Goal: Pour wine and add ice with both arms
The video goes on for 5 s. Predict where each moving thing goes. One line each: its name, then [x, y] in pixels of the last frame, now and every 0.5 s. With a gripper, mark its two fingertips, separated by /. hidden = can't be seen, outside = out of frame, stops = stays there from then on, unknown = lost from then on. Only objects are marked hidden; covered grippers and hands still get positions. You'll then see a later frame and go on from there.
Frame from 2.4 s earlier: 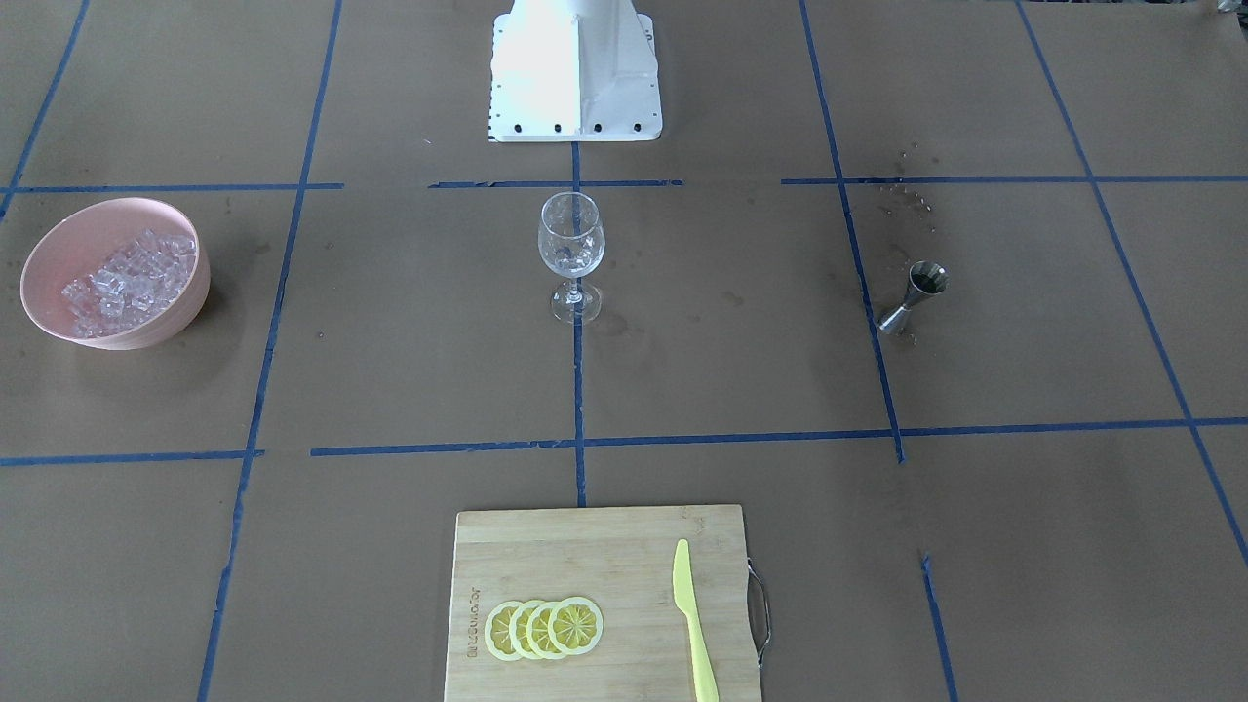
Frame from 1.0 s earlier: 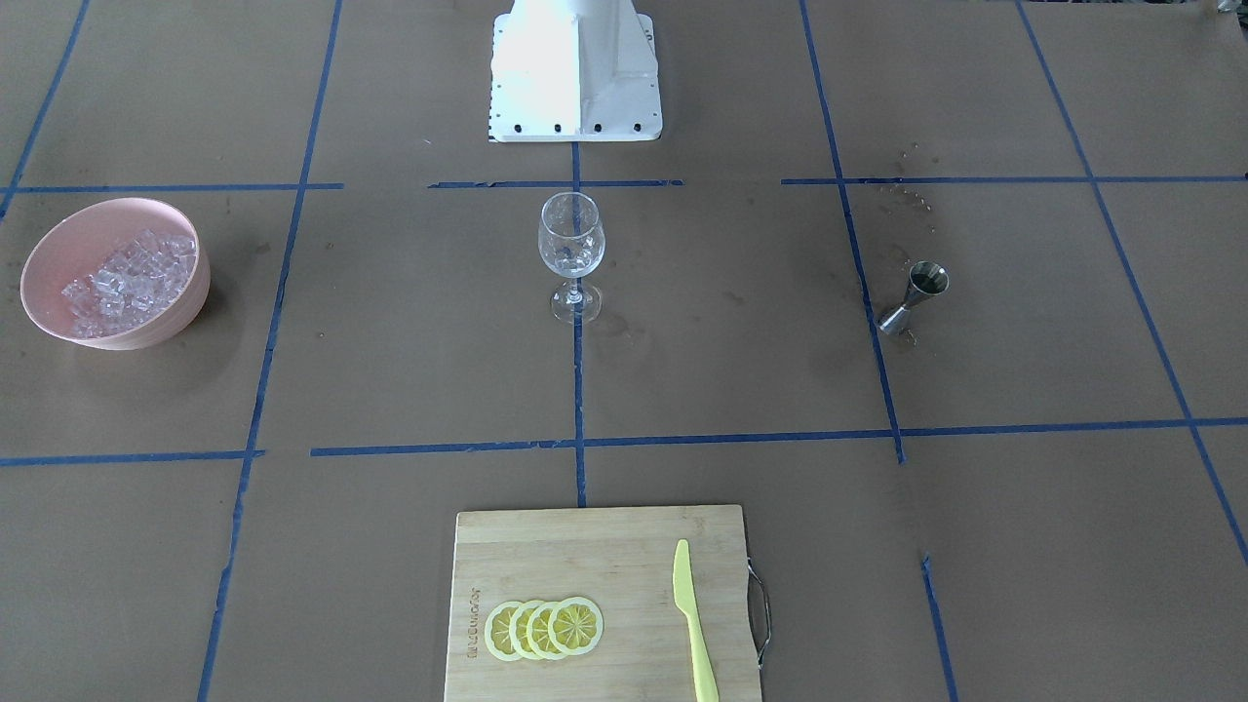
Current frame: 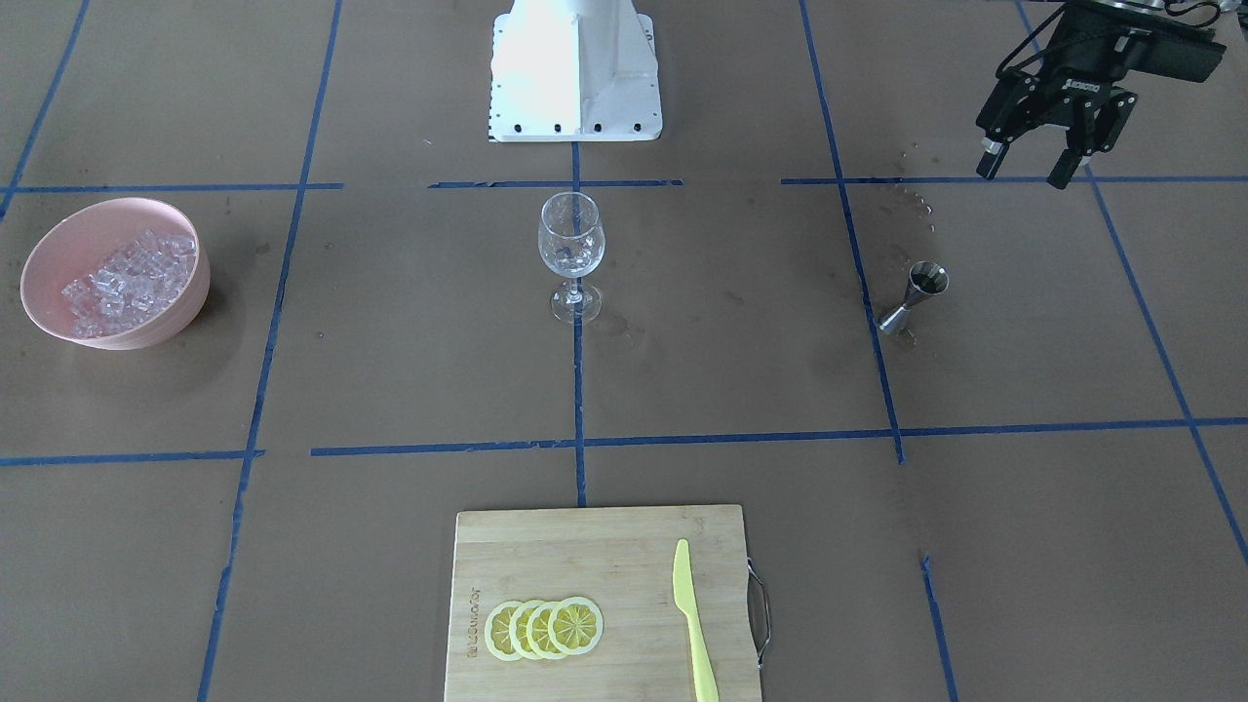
robot's left gripper: [1053, 187]/[986, 179] [969, 190]/[910, 192] [949, 216]/[890, 222] [944, 256]/[884, 264] [932, 276]/[872, 286] [929, 285]/[874, 294] [929, 290]/[877, 298] [929, 299]/[878, 309] [937, 307]/[890, 317] [925, 314]/[899, 320] [925, 310]/[910, 312]

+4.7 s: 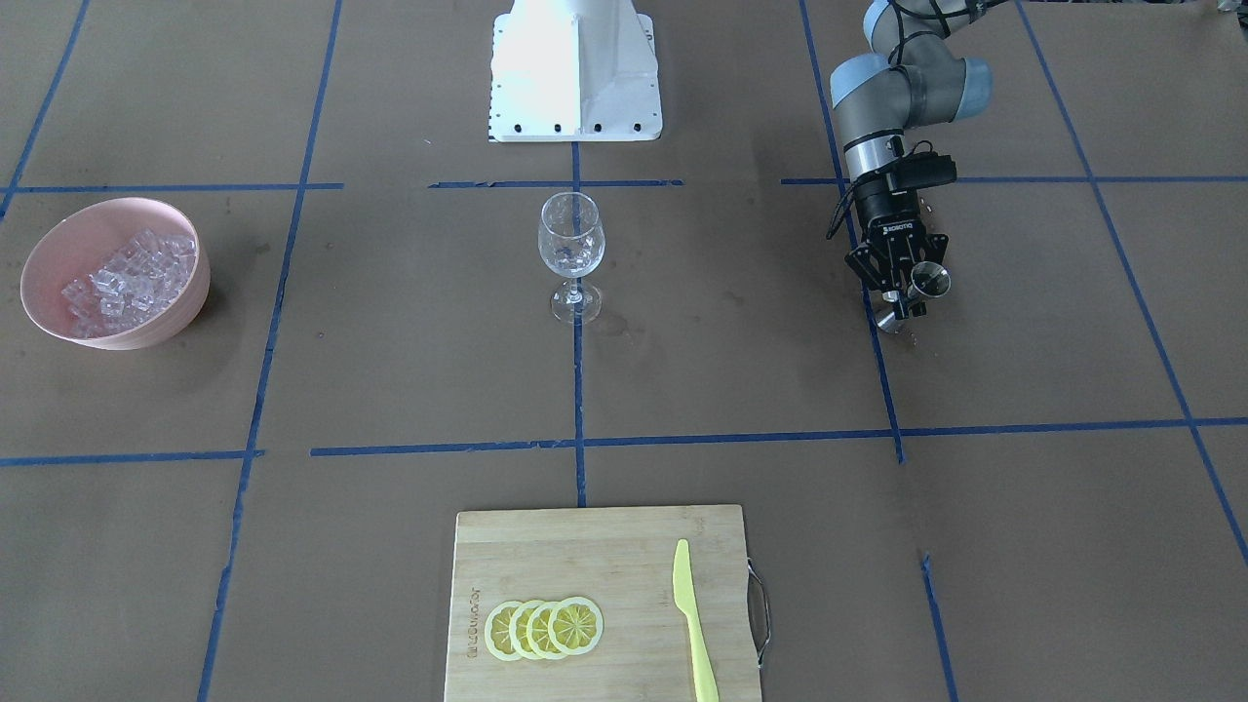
steel jigger: [915, 294] [893, 279] [871, 263] [830, 255] [774, 248] [729, 233] [684, 219] [649, 205] [636, 192] stops
robot's left gripper: [920, 316]/[906, 319] [926, 301]/[911, 303] [891, 289]/[873, 291] [838, 287]/[818, 287] [785, 283]/[765, 284] [734, 277]/[714, 276] [681, 254]/[663, 252] [661, 235]/[645, 234] [644, 219]/[629, 220] stops
robot's right gripper: outside outside outside [42, 287]/outside [79, 275]/[5, 276] [93, 253]/[19, 253] stops

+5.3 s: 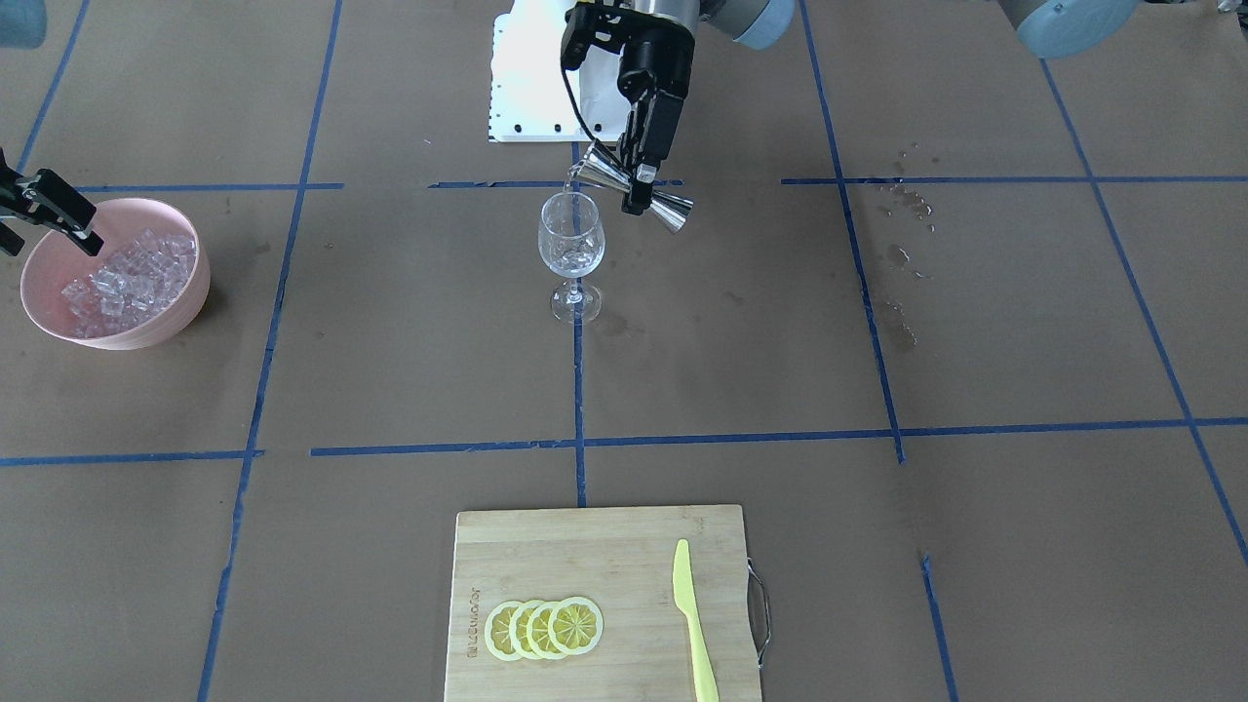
steel jigger: [632, 189] [635, 186] [639, 184] [645, 182] [660, 183] [699, 193] [803, 229] [876, 244] [918, 246] stops
robot's left gripper: [640, 210]/[634, 215] [649, 204]/[646, 211] [656, 203]/[655, 212] [650, 200]/[649, 209] [656, 194]/[651, 204] [703, 219]/[695, 228] [803, 267]/[792, 273] [922, 263]/[906, 268] [929, 273]/[911, 274] stops
robot's right gripper: [96, 251]/[23, 251] [98, 251]/[25, 251] [100, 250]/[27, 251] [100, 251]/[27, 251] [100, 251]/[27, 252] [100, 253]/[26, 253] [100, 253]/[27, 254] [106, 257]/[31, 257] [111, 260]/[35, 260] [127, 267]/[51, 266] [144, 273]/[69, 271]

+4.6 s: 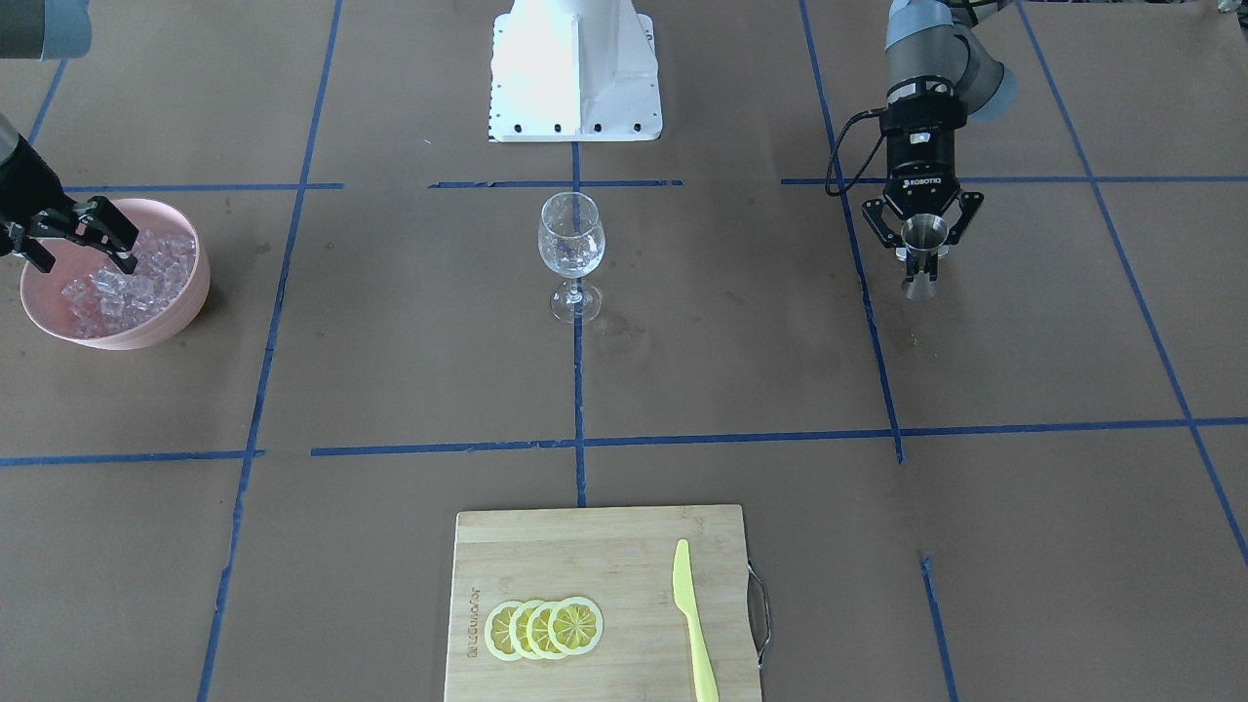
steel jigger: [922, 253] [921, 254] [921, 255] [922, 256] [923, 257] [924, 257] [923, 261] [921, 265] [922, 269] [926, 274] [930, 279]
clear ice cube: [99, 285] [99, 285] [99, 285] [99, 285] [99, 285] [94, 283] [93, 280] [92, 278] [109, 273] [145, 266] [181, 259]
robot's left gripper: [931, 279]/[913, 280] [928, 281]/[910, 282] [927, 282]/[910, 282] [928, 284]/[911, 284] [926, 285]/[909, 285] [924, 286]/[907, 285] [910, 287]/[894, 286] [908, 290]/[894, 289] [926, 299]/[912, 298] stops
robot's right gripper: [131, 269]/[54, 268] [145, 273]/[71, 271] [141, 276]/[82, 274] [135, 279]/[88, 277] [129, 279]/[94, 279] [116, 280]/[93, 279] [105, 276]/[82, 276] [109, 275]/[85, 276] [130, 271]/[106, 274] [175, 263]/[152, 266] [210, 258]/[188, 263]

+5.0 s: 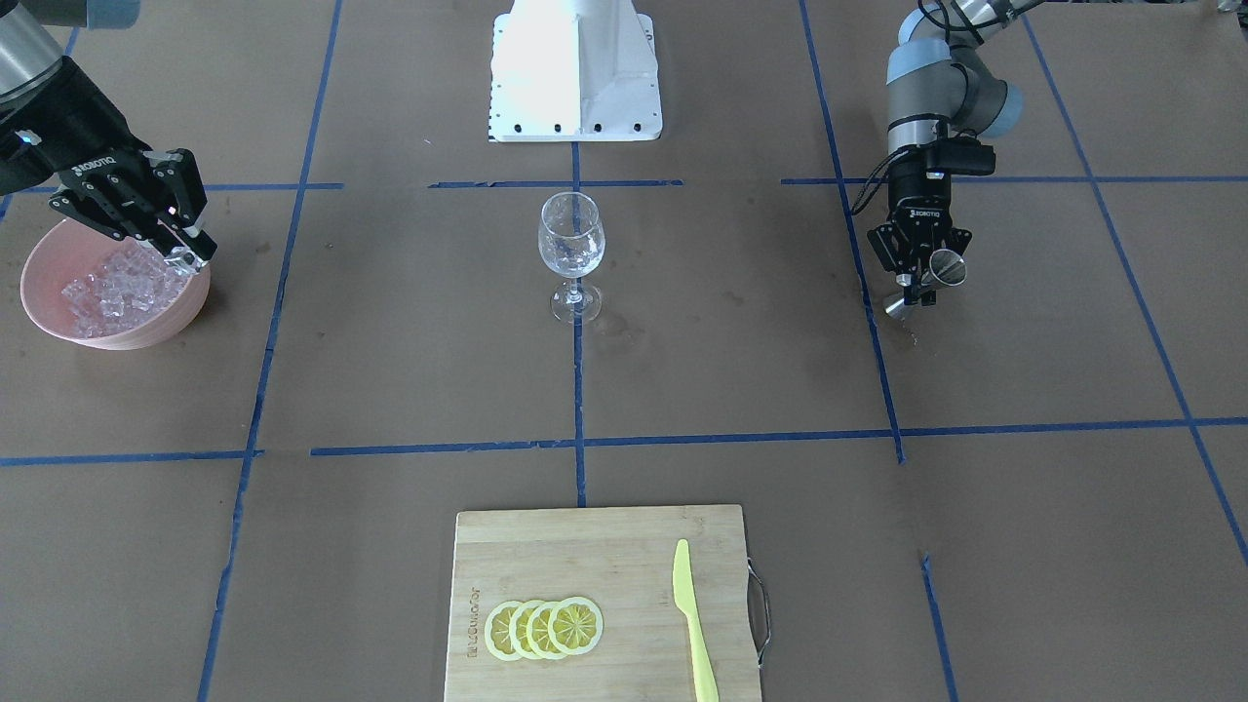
clear ice cube: [181, 259] [227, 252] [273, 245] [310, 238] [360, 226] [434, 201] [510, 180] [548, 191] [560, 223] [571, 252] [571, 252]
robot's left gripper: [927, 305]/[913, 305] [921, 307]/[906, 307] [926, 307]/[898, 306] [935, 301]/[878, 299] [927, 275]/[864, 270] [925, 246]/[863, 241] [914, 213]/[852, 205] [919, 206]/[855, 196] [937, 202]/[871, 191] [960, 198]/[891, 185] [1032, 193]/[955, 178]
robot's right gripper: [211, 258]/[188, 263] [247, 251]/[225, 258] [301, 239]/[279, 247] [336, 233]/[315, 242] [383, 222]/[360, 231] [461, 193]/[439, 202] [537, 173]/[515, 182] [578, 174]/[556, 181] [579, 181]/[557, 187] [593, 175]/[538, 190] [585, 170]/[509, 190]

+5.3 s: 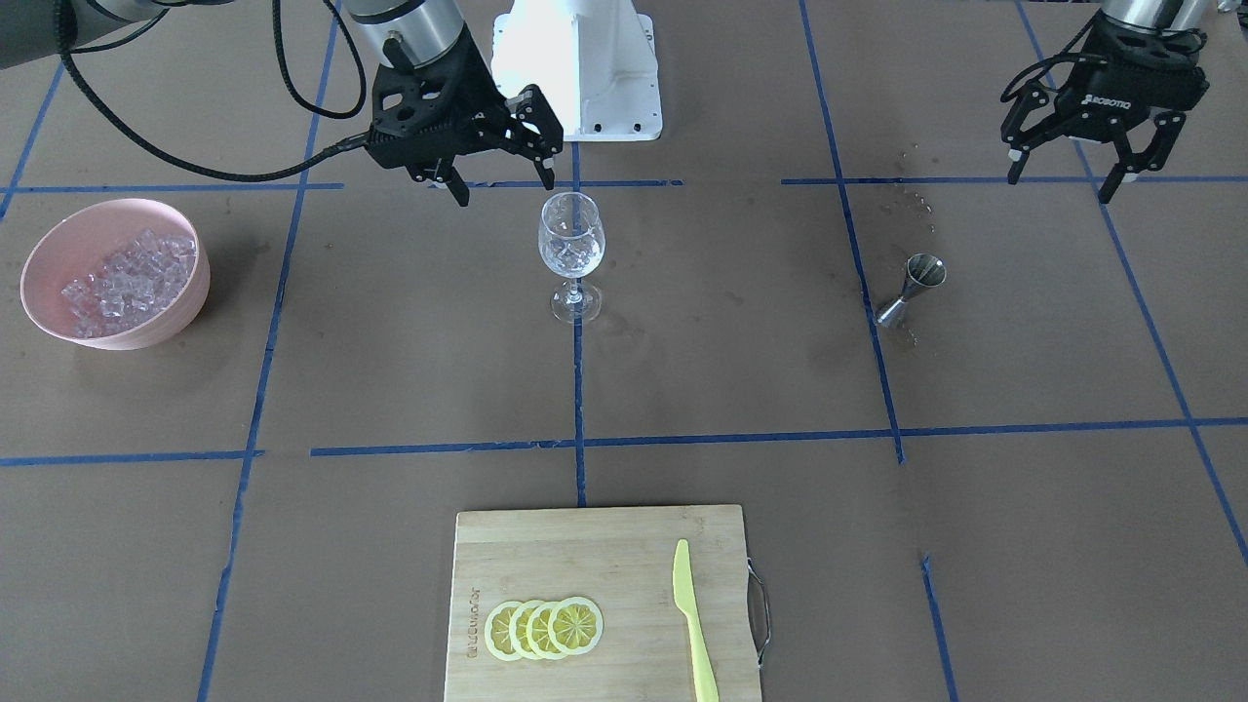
robot's left gripper: [1098, 199]/[1013, 182] [1216, 234]/[1121, 213] outside/[1204, 244] outside outside outside outside outside outside stops
robot's right gripper: [549, 186]/[471, 202] [419, 245]/[336, 259] [207, 292]/[106, 311] outside outside outside outside outside stops

